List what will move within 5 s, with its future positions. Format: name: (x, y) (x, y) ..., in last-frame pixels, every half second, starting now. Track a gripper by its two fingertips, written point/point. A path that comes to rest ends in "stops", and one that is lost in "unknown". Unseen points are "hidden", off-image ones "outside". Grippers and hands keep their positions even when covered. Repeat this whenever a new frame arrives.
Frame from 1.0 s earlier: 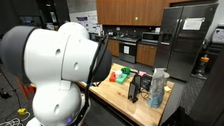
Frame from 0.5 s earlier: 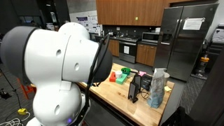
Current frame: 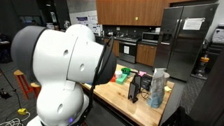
gripper: (91, 75)/(83, 71) (90, 72)/(81, 70) (89, 70)/(80, 71) (84, 70)/(77, 73) (79, 65)/(74, 71) (80, 57)/(74, 64) (83, 58)/(76, 64) (82, 47)/(76, 54) (78, 45)/(74, 55) (77, 51)/(76, 62) (77, 51)/(76, 62)

